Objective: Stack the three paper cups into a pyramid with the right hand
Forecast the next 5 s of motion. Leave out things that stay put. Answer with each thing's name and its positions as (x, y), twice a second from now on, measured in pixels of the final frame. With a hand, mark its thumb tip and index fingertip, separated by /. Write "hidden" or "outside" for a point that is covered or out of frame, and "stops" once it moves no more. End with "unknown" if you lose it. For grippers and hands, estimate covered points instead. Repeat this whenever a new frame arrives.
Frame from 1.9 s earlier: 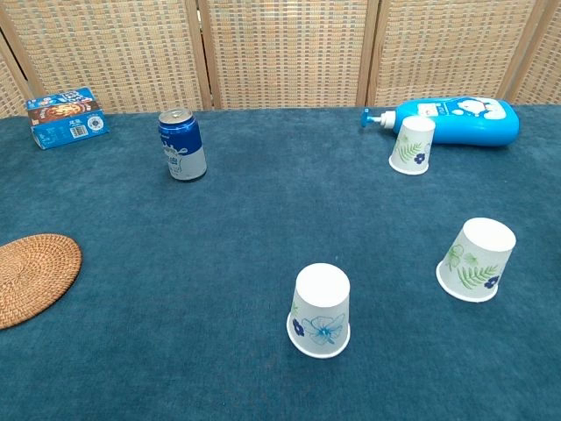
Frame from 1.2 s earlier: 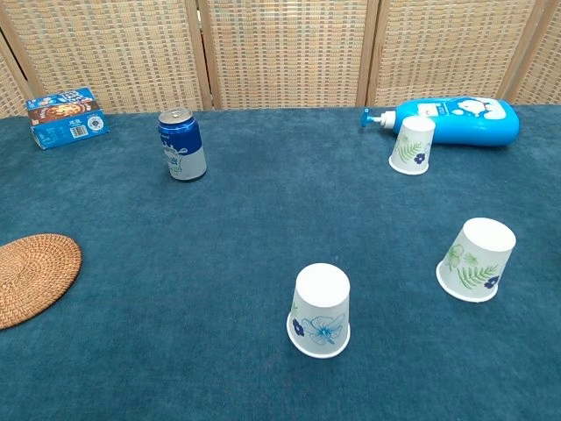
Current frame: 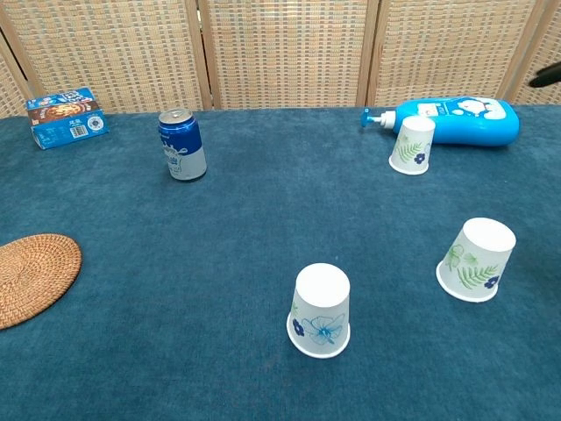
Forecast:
white paper cup with blue flower: (319, 310) (319, 310) (319, 310) (319, 310) (319, 310) (326, 316) (336, 302) (363, 248) (390, 235) (404, 245) (412, 254)
silver and black robot hand: (559, 206)/(529, 84) (495, 234)/(426, 158) (437, 273)/(369, 203) (389, 302)/(315, 225) (366, 322)/(298, 253) (361, 325)/(311, 270) (362, 309)/(325, 263) (386, 254)/(355, 212) (411, 240)/(383, 201) (424, 250)/(395, 211) (433, 258)/(402, 219)

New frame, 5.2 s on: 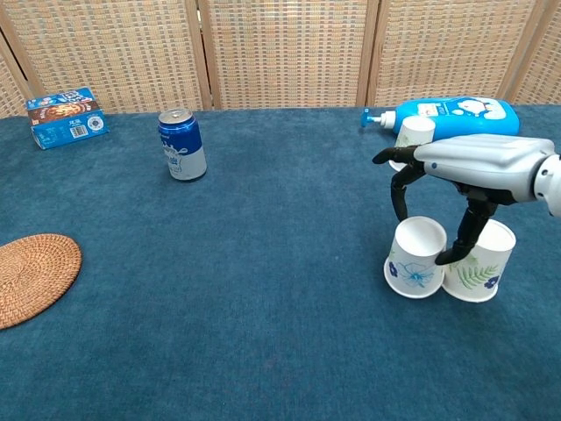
silver and black robot hand: (436, 261)/(404, 222) (442, 270)/(393, 220) (443, 227)/(384, 167) (449, 146)/(404, 79) (446, 124)/(416, 67) (436, 130)/(414, 86) (434, 141)/(417, 105) (435, 152)/(421, 120) (429, 151)/(420, 124) (431, 150)/(423, 121) (430, 139)/(419, 105)

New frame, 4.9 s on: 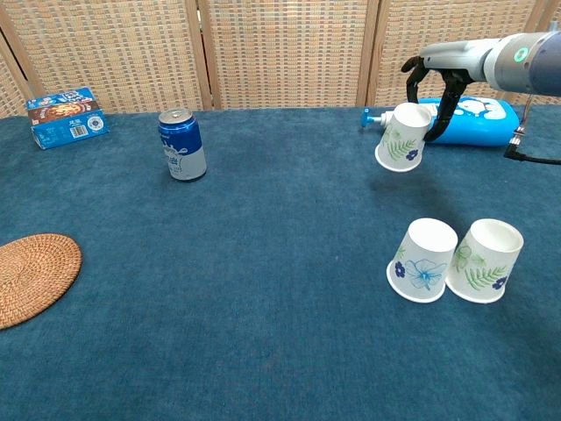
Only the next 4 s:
white paper cup with green fern: (404, 138) (443, 133) (471, 161) (476, 187) (479, 203) (483, 210) (477, 210) stops
silver and black robot hand: (424, 139)/(414, 107) (470, 135)/(454, 95) (504, 162)/(481, 119) (510, 188)/(484, 143) (514, 203)/(486, 158) (521, 210)/(490, 166) (521, 208)/(472, 160) (554, 122)/(529, 73) outside

